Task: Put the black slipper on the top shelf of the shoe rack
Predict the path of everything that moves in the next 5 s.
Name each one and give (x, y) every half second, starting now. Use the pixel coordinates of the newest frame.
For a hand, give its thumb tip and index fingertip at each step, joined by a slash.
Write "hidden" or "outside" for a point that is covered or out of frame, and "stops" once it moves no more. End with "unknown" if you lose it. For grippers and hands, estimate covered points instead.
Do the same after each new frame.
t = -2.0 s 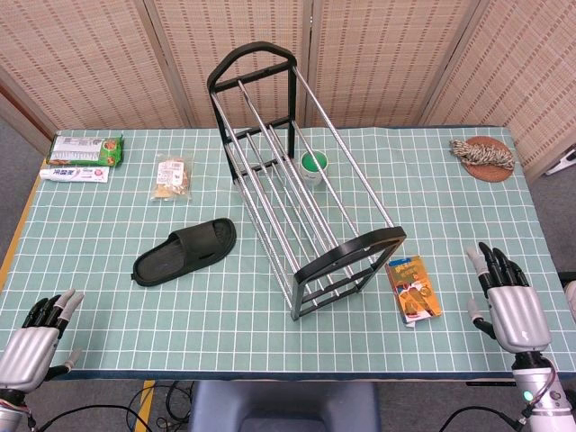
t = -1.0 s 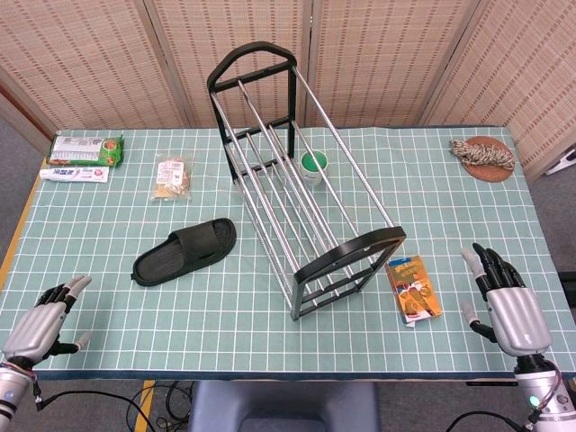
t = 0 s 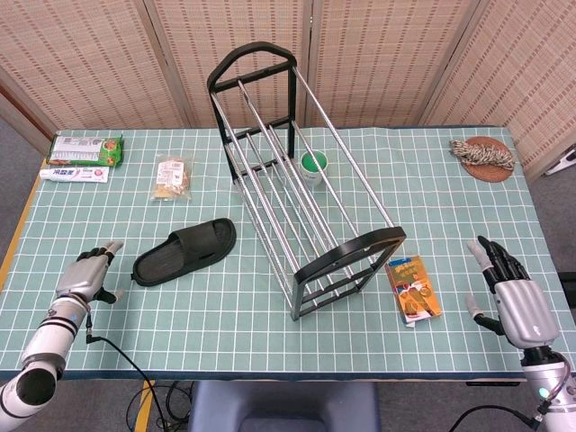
black slipper: (185, 251) (185, 251) (185, 251) (185, 251) (185, 251) (185, 251) (185, 251) (186, 250) (186, 249) (181, 245) (173, 239)
left robot hand: (121, 293)/(121, 243) (134, 285)/(133, 240) (147, 286)/(142, 243) (153, 284)/(147, 241) (158, 282)/(153, 240) (162, 281)/(158, 240) (164, 280)/(160, 239) (164, 279)/(161, 240) (164, 278)/(159, 241) (160, 277)/(154, 238) (148, 271)/(145, 229)
right robot hand: (469, 296)/(470, 243) (474, 293)/(478, 238) (473, 293)/(478, 239) (475, 296)/(479, 241) (477, 296)/(482, 240) (479, 295)/(485, 239) (480, 295)/(486, 239) stops

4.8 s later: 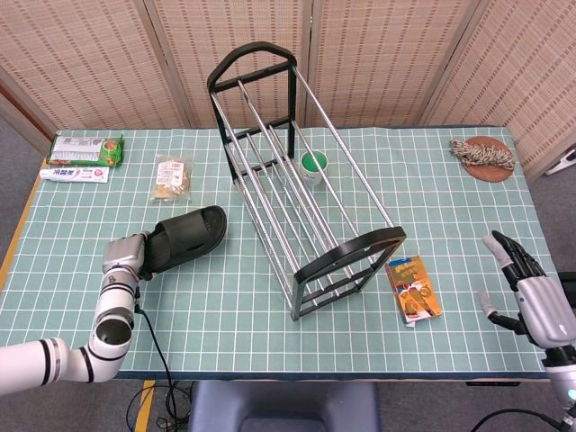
black slipper: (175, 242) (171, 234) (158, 221) (155, 216) (163, 212) (184, 209) (201, 206) (216, 203) (236, 202) (253, 201) (264, 200)
left robot hand: (150, 274)/(147, 234) (144, 266)/(143, 222) (132, 255)/(129, 207) (127, 251)/(124, 201) (134, 246)/(133, 195) (154, 239)/(157, 189) (170, 235)/(174, 185) (183, 232)/(189, 181) (202, 229)/(210, 180) (218, 228)/(226, 180) (229, 227)/(238, 180)

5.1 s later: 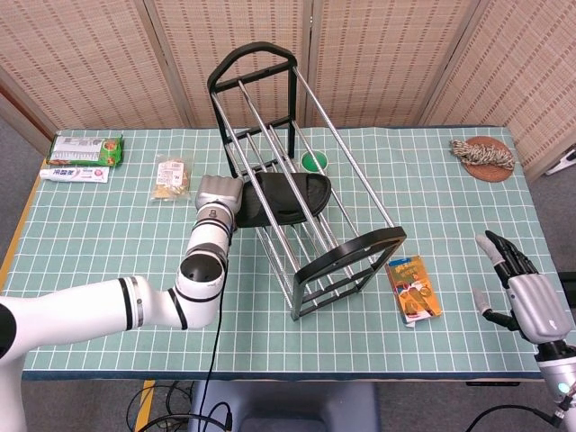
left robot hand: (231, 227)/(240, 180) (235, 228)/(245, 181) (234, 225)/(243, 177) (229, 224)/(237, 174) (235, 226)/(244, 174) (237, 228)/(246, 172) (232, 224)/(241, 165) (209, 223)/(213, 161) (171, 227)/(170, 161) (121, 249)/(121, 191) (121, 271)/(122, 219)
right robot hand: (476, 291)/(478, 237) (476, 291)/(478, 237) (475, 292)/(477, 238) (475, 292)/(477, 237) (477, 292)/(479, 237) (477, 292)/(480, 237) (477, 292)/(480, 237) (475, 292)/(478, 237) (472, 292)/(472, 239) (468, 291)/(467, 238) (481, 291)/(490, 236)

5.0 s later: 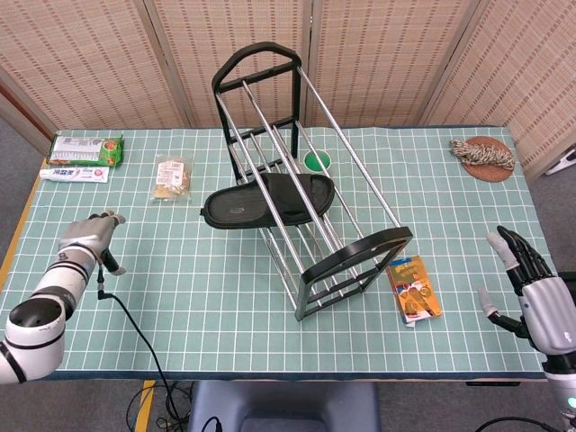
black slipper: (270, 201) (270, 201) (270, 201) (270, 201) (270, 201) (273, 201) (283, 199) (290, 197) stops
left robot hand: (121, 271)/(122, 219) (136, 266)/(137, 214) (152, 262)/(153, 210) (170, 262)/(173, 210) (184, 263)/(187, 210) (194, 264)/(201, 211) (204, 262)/(214, 210) (213, 262)/(223, 210) (199, 259)/(208, 206) (165, 259)/(170, 199) (125, 268)/(128, 202)
right robot hand: (481, 291)/(490, 236) (478, 291)/(483, 236) (476, 291)/(480, 235) (478, 291)/(482, 235) (480, 291)/(485, 236) (481, 291)/(487, 236) (483, 290)/(489, 236) (483, 291)/(489, 237) (484, 291)/(489, 237) (478, 293)/(480, 239) (470, 291)/(469, 239)

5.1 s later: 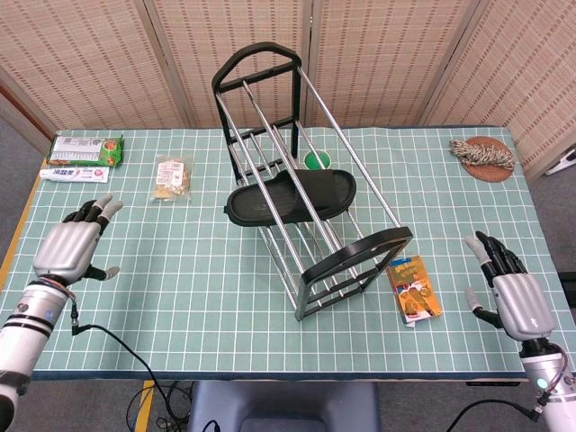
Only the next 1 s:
left robot hand: (117, 270)/(121, 204) (70, 324)/(66, 263) (76, 336)/(69, 276)
right robot hand: (469, 290)/(468, 239) (473, 285)/(473, 236) (484, 286)/(487, 236)

